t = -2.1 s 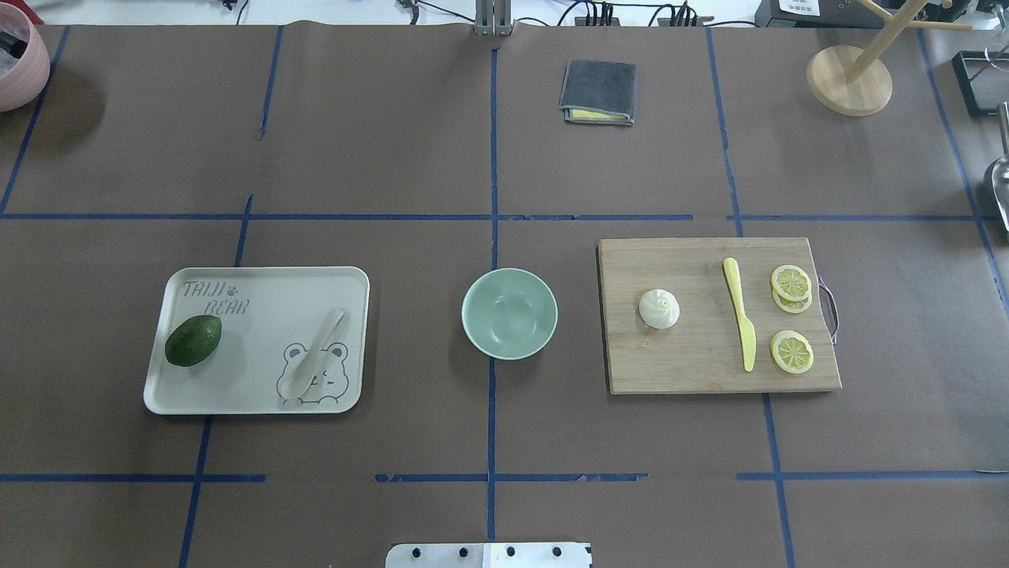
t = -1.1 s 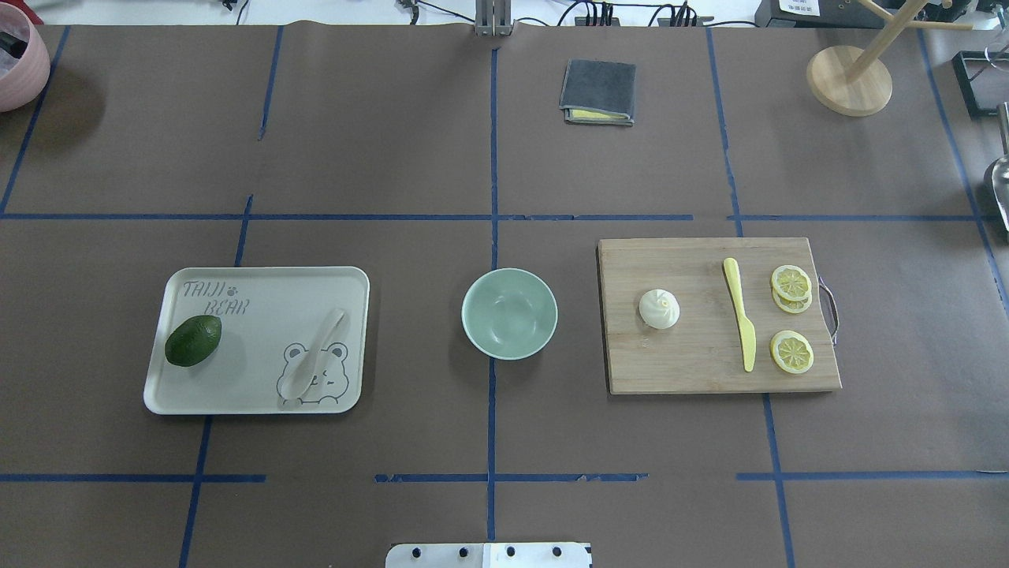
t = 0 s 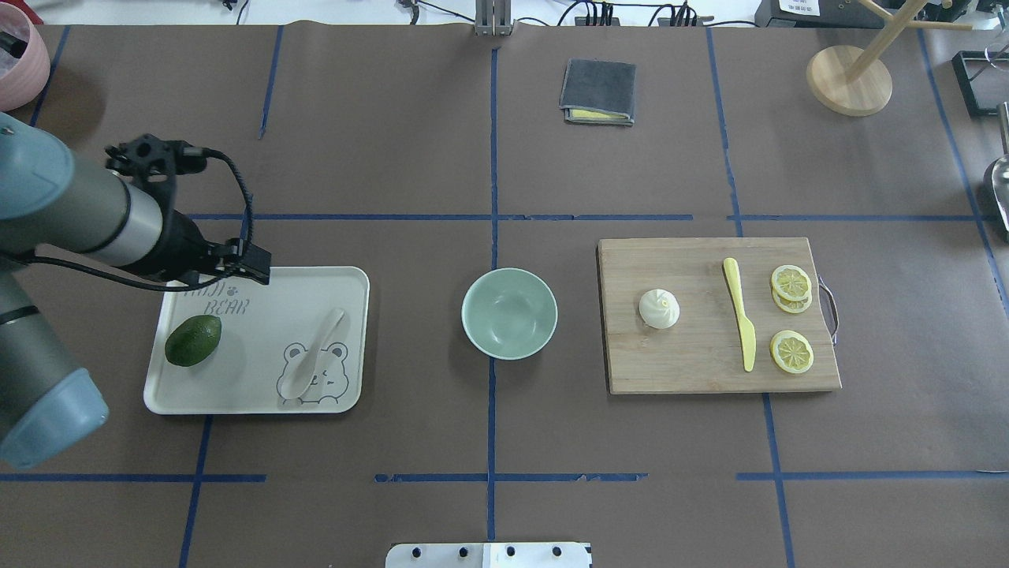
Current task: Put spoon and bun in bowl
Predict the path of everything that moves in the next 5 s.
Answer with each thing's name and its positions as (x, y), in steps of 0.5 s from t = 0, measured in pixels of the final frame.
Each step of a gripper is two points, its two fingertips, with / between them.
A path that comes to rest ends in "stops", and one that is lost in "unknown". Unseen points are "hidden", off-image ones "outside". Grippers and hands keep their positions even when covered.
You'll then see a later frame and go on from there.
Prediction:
white soup spoon: (312, 358) (312, 358) (312, 358) (312, 358) (312, 358) (314, 356) (319, 343) (317, 302) (367, 256) (441, 270) (475, 286)
robot's left gripper: (216, 284)/(280, 283) (279, 330)/(338, 330) (297, 347)/(350, 349) (301, 348)/(348, 349) (306, 347)/(346, 348) (318, 345)/(338, 346) (326, 336)/(330, 336) (311, 266)/(315, 265) (354, 217)/(358, 216) (437, 245)/(440, 243) (471, 270)/(474, 268)
robot's right gripper: outside outside outside outside outside outside outside (950, 157)/outside (829, 187)/(889, 196) (743, 225)/(802, 235) (674, 255)/(733, 264)

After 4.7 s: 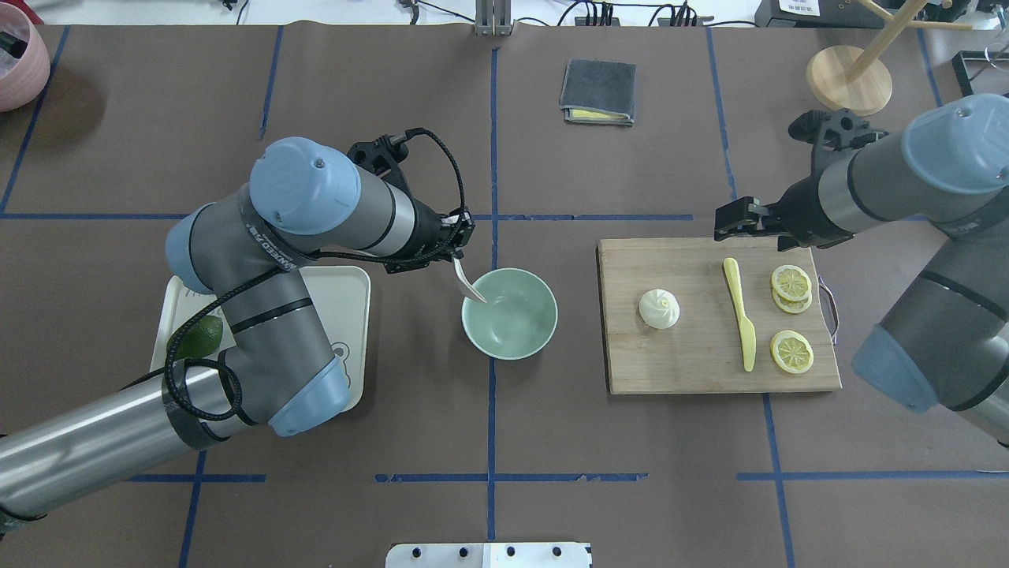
white soup spoon: (467, 279) (480, 290) (494, 301) stops
white steamed bun: (659, 308) (659, 308) (659, 308) (659, 308) (659, 308) (657, 305) (635, 289) (586, 267) (530, 288) (519, 305) (517, 301)
robot's left gripper: (456, 256)/(460, 254) (474, 272)/(477, 270) (464, 269)/(493, 252) (413, 230)/(467, 198) (377, 219)/(432, 187) (362, 204)/(417, 171) (294, 166)/(355, 139) (176, 124)/(244, 118) (122, 112)/(191, 116) (52, 111)/(123, 125) outside/(28, 124)
robot's right gripper: (712, 236)/(771, 245) (661, 266)/(719, 273) (645, 285)/(703, 289) (640, 294)/(694, 298) (633, 291)/(683, 294) (654, 295)/(663, 295) (636, 265)/(644, 265) (577, 249)/(582, 250) (530, 273)/(535, 273) (501, 268)/(530, 273) (505, 237)/(568, 248)

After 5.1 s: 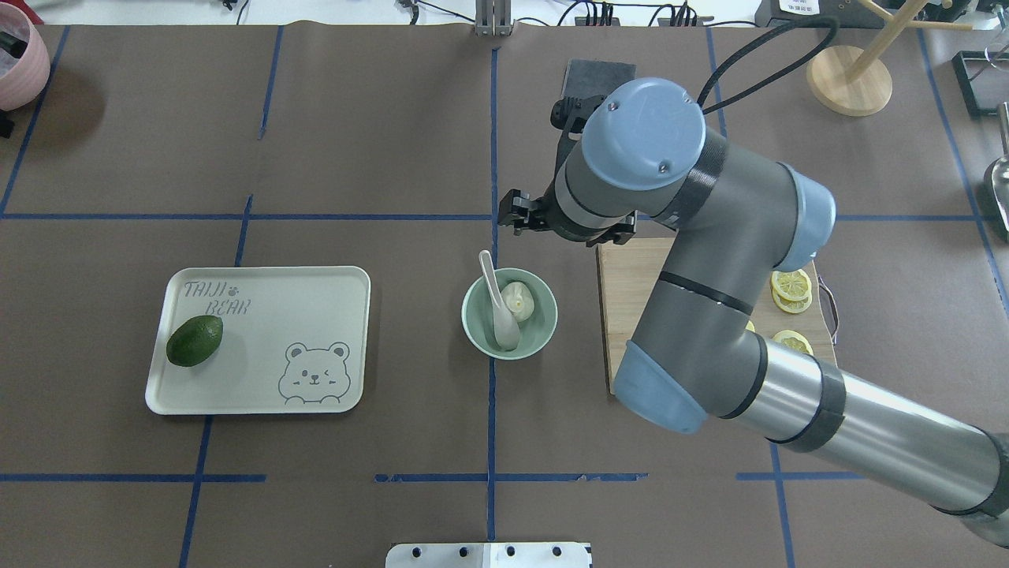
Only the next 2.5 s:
robot's left gripper: outside/(6, 128) outside outside outside outside outside
robot's right gripper: (521, 229)/(586, 239) (653, 191)/(725, 191) (873, 168)/(944, 161) outside outside outside

